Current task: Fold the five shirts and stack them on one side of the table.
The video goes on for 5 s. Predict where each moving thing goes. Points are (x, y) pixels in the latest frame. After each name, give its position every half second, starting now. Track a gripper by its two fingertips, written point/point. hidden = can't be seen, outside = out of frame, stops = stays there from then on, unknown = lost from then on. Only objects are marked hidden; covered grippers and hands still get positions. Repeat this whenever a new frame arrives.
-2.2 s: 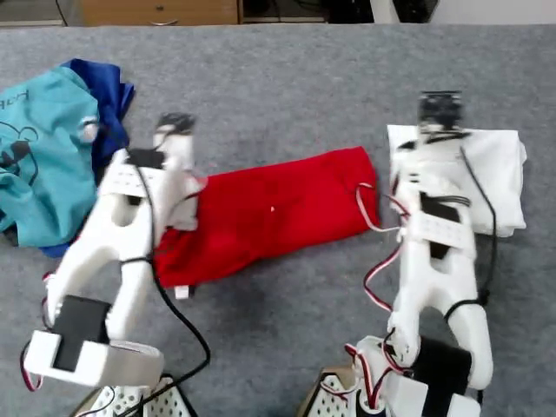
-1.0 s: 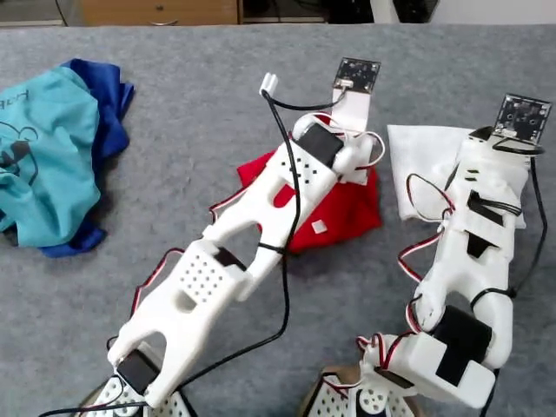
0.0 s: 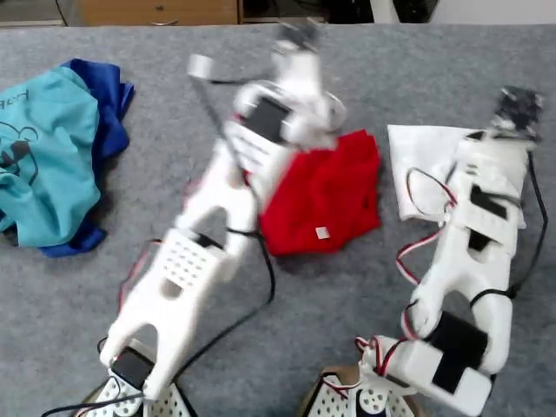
left gripper: (295, 146)/(317, 151) (195, 150)/(209, 149) (190, 180)/(203, 179) (197, 180)/(211, 178) (187, 180)/(200, 178) (187, 180)/(200, 178) (205, 175)/(218, 174) (236, 175)/(247, 177) (236, 180)/(249, 181) (222, 160)/(246, 162) (215, 179)/(252, 180)
right gripper: (468, 192)/(482, 196) (345, 160)/(363, 150) (316, 170)/(331, 162) (312, 177)/(318, 174) (329, 184)/(335, 182) (383, 211)/(388, 208) (407, 222)/(415, 217) (395, 216)/(407, 211) (384, 220)/(398, 212) (402, 217)/(423, 207) (376, 235)/(401, 227)

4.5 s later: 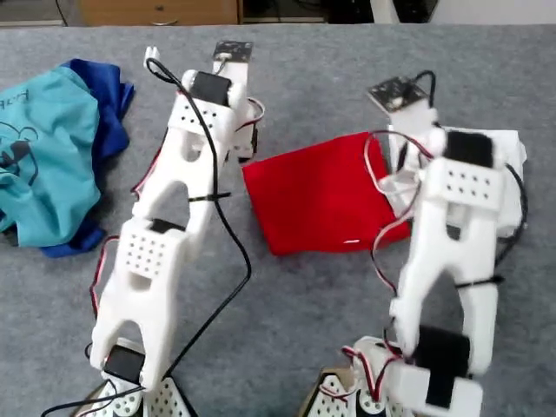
red shirt: (322, 197) (322, 197) (323, 197) (325, 197) (325, 198) (322, 182) (327, 157) (322, 150) (317, 143) (309, 139) (291, 145)
left gripper: (222, 160)/(246, 162) (215, 179)/(252, 180) (228, 183)/(256, 184) (249, 185)/(258, 186) (260, 183)/(265, 185) (260, 161)/(265, 162) (278, 133)/(283, 134) (271, 128)/(276, 128) (263, 122)/(269, 122) (248, 121)/(255, 120) (204, 137)/(213, 135)
right gripper: (402, 217)/(423, 207) (376, 235)/(401, 227) (372, 242)/(391, 236) (375, 245)/(384, 242) (374, 242)/(381, 240) (384, 221)/(390, 219) (400, 204)/(406, 202) (400, 196)/(406, 194) (400, 187)/(406, 186) (395, 179)/(402, 177) (374, 171)/(383, 169)

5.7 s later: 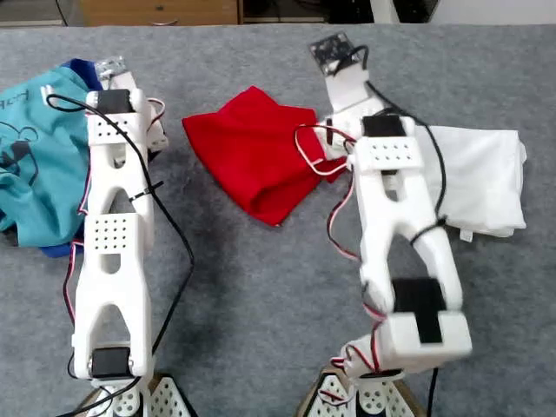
red shirt: (265, 154) (265, 154) (265, 154) (265, 154) (262, 156) (247, 170) (245, 170) (244, 170) (243, 170) (240, 172) (228, 188)
left gripper: (142, 159)/(154, 156) (155, 151)/(169, 148) (173, 147)/(188, 143) (201, 158)/(214, 151) (195, 175)/(200, 173) (189, 207)/(194, 205) (147, 226)/(157, 221) (105, 246)/(120, 238) (67, 266)/(85, 255) (28, 287)/(45, 275) outside
right gripper: (343, 161)/(356, 156) (349, 139)/(364, 135) (359, 120)/(377, 118) (381, 116)/(400, 116) (381, 116)/(400, 116) (378, 117)/(397, 117) (345, 134)/(359, 132) (312, 150)/(322, 147) (282, 155)/(288, 152) (225, 179)/(230, 174) (163, 254)/(165, 248)

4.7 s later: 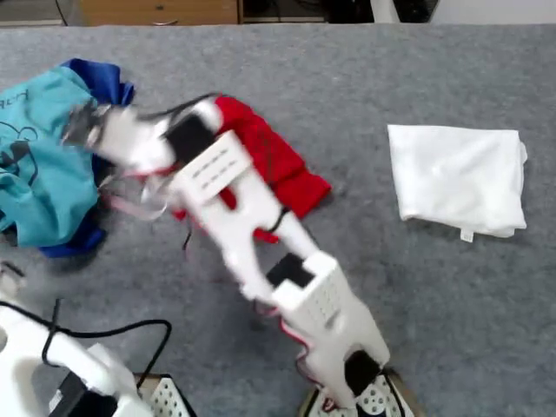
red shirt: (238, 175) (221, 196) (212, 214) (212, 214) (212, 214) (213, 213) (225, 212) (233, 212) (232, 212) (231, 212) (227, 213)
left gripper: (7, 296)/(23, 283) outside (1, 290)/(17, 273) (96, 247)/(121, 225) (109, 260)/(135, 235) (109, 263)/(137, 240) (105, 266)/(133, 246) (116, 262)/(144, 244) (186, 243)/(217, 233) (245, 244)/(272, 250) (198, 225)/(204, 227)
right gripper: (183, 209)/(187, 204) (149, 283)/(151, 277) (197, 177)/(209, 162) (275, 130)/(293, 119) (264, 159)/(281, 149) (276, 155)/(286, 150) (312, 152)/(318, 148) (328, 142)/(338, 137) (344, 119)/(361, 115) (382, 127)/(399, 128) (380, 129)/(397, 130)

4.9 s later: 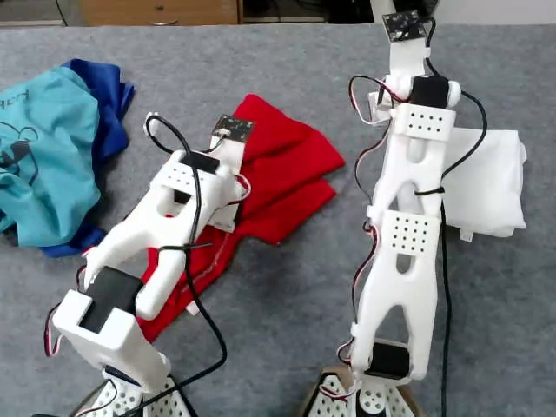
red shirt: (228, 212) (219, 215) (208, 221) (204, 221) (201, 222) stops
left gripper: (213, 228)/(219, 230) (139, 214)/(145, 215) (79, 267)/(85, 264) (68, 276)/(74, 273) (55, 285)/(61, 280) (44, 293)/(50, 288) (60, 306)/(67, 301) stops
right gripper: (380, 129)/(397, 130) (381, 129)/(398, 130) (366, 132)/(383, 131) (314, 147)/(332, 140) (287, 153)/(306, 141) (295, 155)/(315, 142) (290, 163)/(307, 151) (278, 166)/(294, 156) stops

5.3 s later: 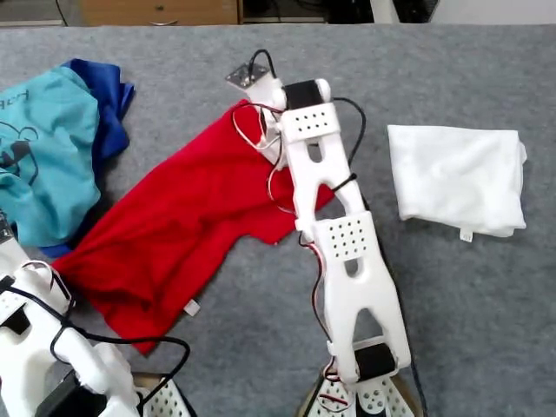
left gripper: (63, 308)/(70, 303) (63, 308)/(70, 303) (63, 308)/(70, 303) (63, 308)/(70, 303) (63, 308)/(70, 303) (56, 298)/(65, 289) (50, 287)/(59, 275) (78, 267)/(104, 255) (110, 272)/(138, 270) (109, 283)/(137, 286) (106, 291)/(136, 297)
right gripper: (277, 167)/(292, 156) (278, 169)/(293, 159) (278, 169)/(292, 159) (278, 167)/(292, 158) (277, 166)/(291, 156) (273, 158)/(289, 149) (269, 150)/(288, 141) (264, 152)/(285, 143) (261, 155)/(281, 145) stops

